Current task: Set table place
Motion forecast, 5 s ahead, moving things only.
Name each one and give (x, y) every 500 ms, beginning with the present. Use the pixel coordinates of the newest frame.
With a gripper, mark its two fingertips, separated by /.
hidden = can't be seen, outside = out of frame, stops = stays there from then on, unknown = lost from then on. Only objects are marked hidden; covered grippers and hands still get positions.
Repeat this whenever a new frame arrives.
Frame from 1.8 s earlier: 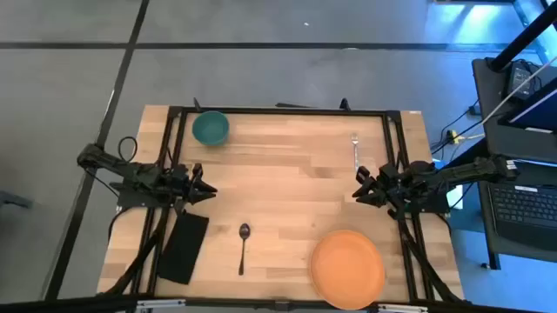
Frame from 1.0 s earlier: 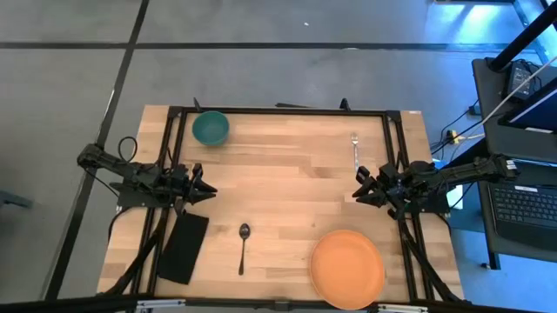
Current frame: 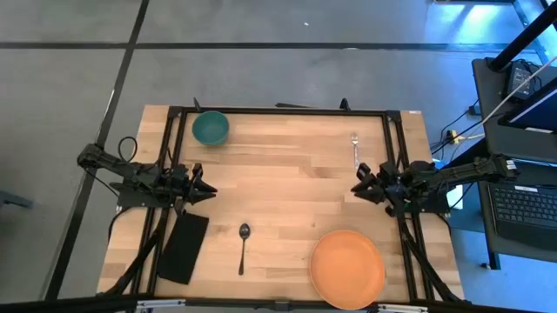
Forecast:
orange plate: (347, 270) (347, 270) (347, 270) (347, 270) (347, 270) (347, 270) (347, 270) (347, 270) (350, 265) (347, 264) (328, 269)
robot's left gripper: (217, 192)/(216, 196) (217, 177)/(217, 180) (207, 164)/(205, 166) (181, 137)/(180, 141) (182, 132)/(181, 137) (184, 134)/(183, 139) stops
robot's right gripper: (354, 194)/(351, 190) (354, 167)/(352, 165) (395, 139)/(390, 136) (354, 190)/(354, 186) (360, 231)/(361, 227) (354, 235)/(356, 232) (353, 234)/(355, 231) (352, 234)/(354, 230) (353, 236)/(355, 232) (351, 238)/(353, 236) (347, 241)/(347, 241)

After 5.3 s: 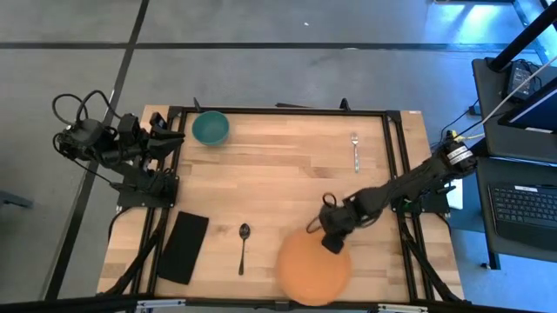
orange plate: (313, 266) (283, 199) (283, 200) (281, 206) stops
robot's left gripper: (186, 136)/(185, 140) (196, 138)/(196, 142) (205, 137)/(205, 141) (205, 138)/(205, 142) (207, 135)/(208, 138) (219, 139)/(220, 141) (219, 129)/(221, 131) (229, 129)/(231, 131) (227, 132)/(229, 134) stops
robot's right gripper: (333, 236)/(333, 236) (309, 177)/(309, 177) (308, 181)/(308, 181) (299, 183)/(301, 181) (293, 174)/(296, 172) (273, 159)/(275, 155) (275, 175)/(276, 170) (276, 180)/(277, 176) (280, 185)/(280, 181) (281, 185)/(281, 181) (281, 190)/(282, 185)

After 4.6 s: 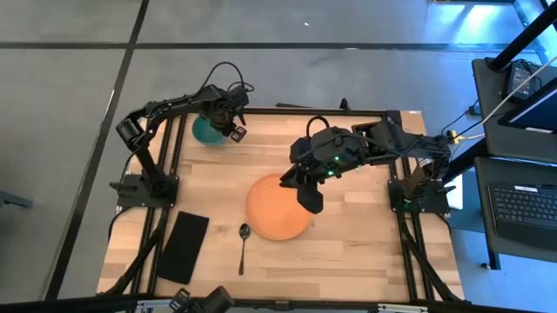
teal bowl: (211, 128) (211, 128) (215, 136) (221, 145) (276, 175) (283, 194) (279, 202) (279, 204) stops
robot's left gripper: (225, 132)/(228, 134) (225, 134)/(228, 136) (221, 144)/(223, 145) (234, 164)/(234, 164) (275, 202)/(275, 202) (283, 217)/(283, 217) (279, 224)/(279, 224) (278, 227)/(278, 228) (278, 228)/(278, 234) (279, 224)/(280, 229) (273, 203)/(274, 206)
robot's right gripper: (281, 186)/(281, 182) (282, 191)/(282, 187) (282, 194)/(283, 189) (282, 182)/(283, 177) (300, 165)/(301, 160) (305, 166)/(305, 161) (306, 167)/(307, 161) (308, 169)/(309, 164) (309, 175)/(310, 170) (333, 161)/(335, 157) (355, 149)/(359, 147)

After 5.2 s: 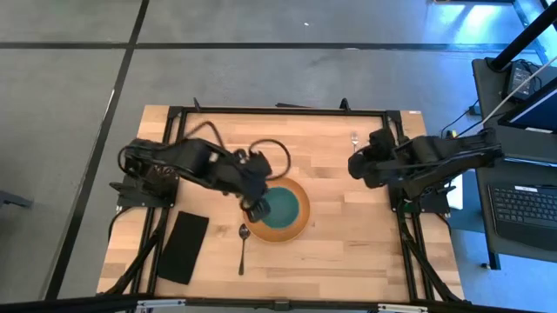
silver fork: (355, 152) (355, 152) (355, 152) (355, 152) (355, 152) (355, 152) (355, 152) (355, 152) (355, 152) (354, 153) (339, 154)
robot's left gripper: (267, 188)/(268, 191) (261, 166)/(262, 167) (263, 157)/(263, 157) stops
robot's right gripper: (361, 151)/(365, 149) (373, 154)/(377, 153) (361, 151)/(365, 150) (352, 154)/(357, 153) (357, 152)/(364, 152) (354, 153)/(360, 154) (353, 154)/(359, 155) (351, 154)/(358, 155) (355, 154)/(357, 154) (349, 151)/(350, 151) (341, 145)/(342, 145)

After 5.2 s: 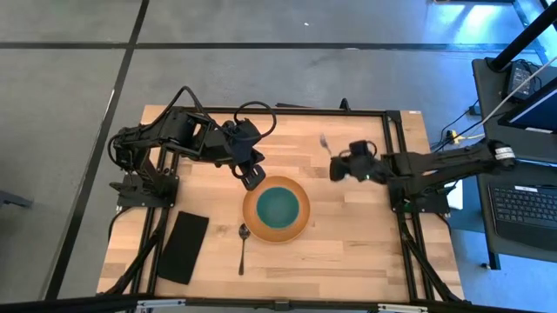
silver fork: (331, 155) (328, 181) (325, 204) (321, 211) (319, 210) (322, 210) (325, 210) (325, 211) stops
robot's right gripper: (332, 157)/(333, 157) (329, 196)/(330, 196) (328, 202)/(329, 202) (323, 210)/(324, 210) (322, 211)/(329, 209) (334, 191)/(339, 189) (344, 209)/(344, 209) (333, 221)/(333, 221) (325, 223)/(325, 223) (330, 218)/(331, 218) (340, 192)/(341, 192)

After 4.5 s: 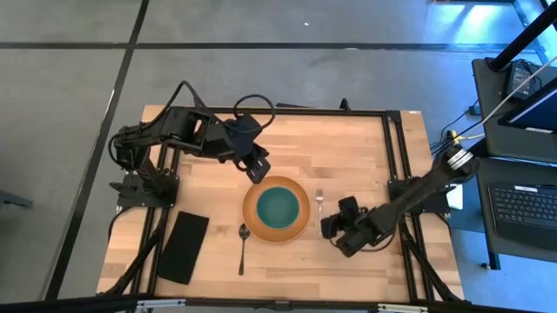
dark metal spoon: (243, 249) hidden hidden (243, 249) (243, 249) (243, 249) (243, 249) (243, 248) (243, 247) hidden (264, 211)
robot's left gripper: (266, 153)/(268, 155) (264, 158)/(268, 162) (250, 215)/(258, 219) (229, 252)/(237, 252) (237, 243)/(244, 244) (242, 247)/(249, 248) (242, 245)/(248, 246) (241, 244)/(242, 244) (245, 245)/(245, 245) (245, 245)/(245, 245) (268, 202)/(268, 202)
robot's right gripper: (330, 218)/(331, 218) (340, 192)/(341, 192) (354, 180)/(354, 180) stops

